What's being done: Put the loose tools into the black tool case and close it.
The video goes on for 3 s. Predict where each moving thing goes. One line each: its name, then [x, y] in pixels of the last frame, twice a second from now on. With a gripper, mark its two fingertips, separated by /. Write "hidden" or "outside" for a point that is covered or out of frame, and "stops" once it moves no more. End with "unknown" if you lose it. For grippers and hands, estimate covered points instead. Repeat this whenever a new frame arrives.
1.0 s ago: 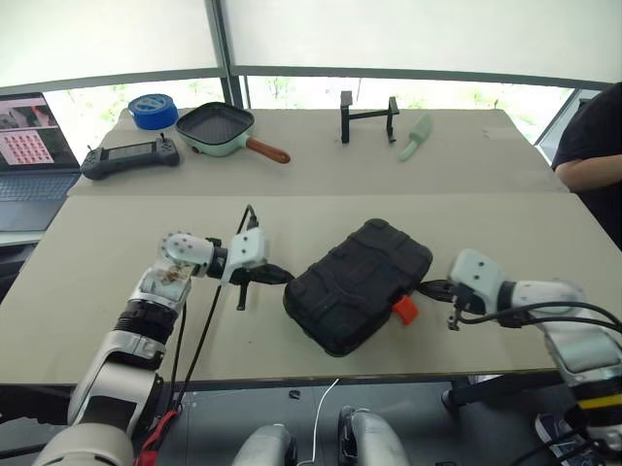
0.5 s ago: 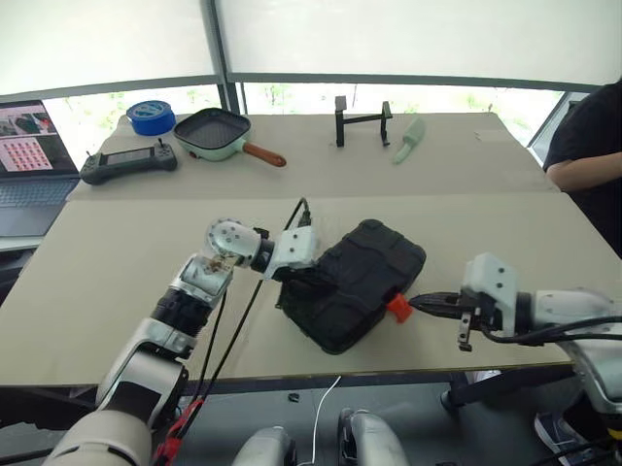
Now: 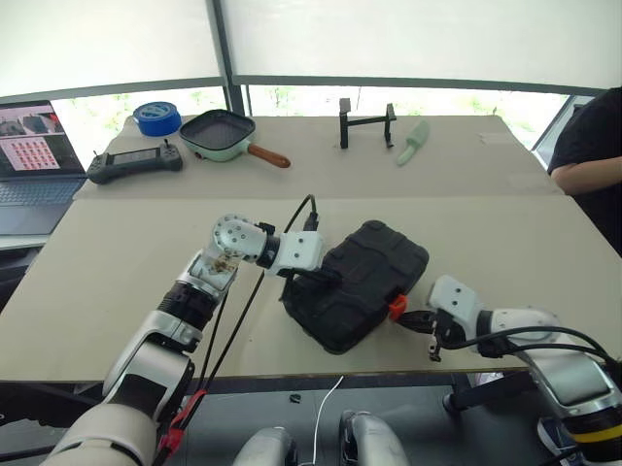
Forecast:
black tool case with orange latch: [355, 286] [359, 287] [361, 288] [355, 283] [349, 277] [349, 276] [344, 272]
right gripper: [396, 318]/[396, 321] [409, 322]/[409, 325] [421, 322]/[421, 326] [406, 316]/[406, 320] [385, 284]/[385, 288] [395, 290]/[395, 294] [385, 278]/[385, 281]

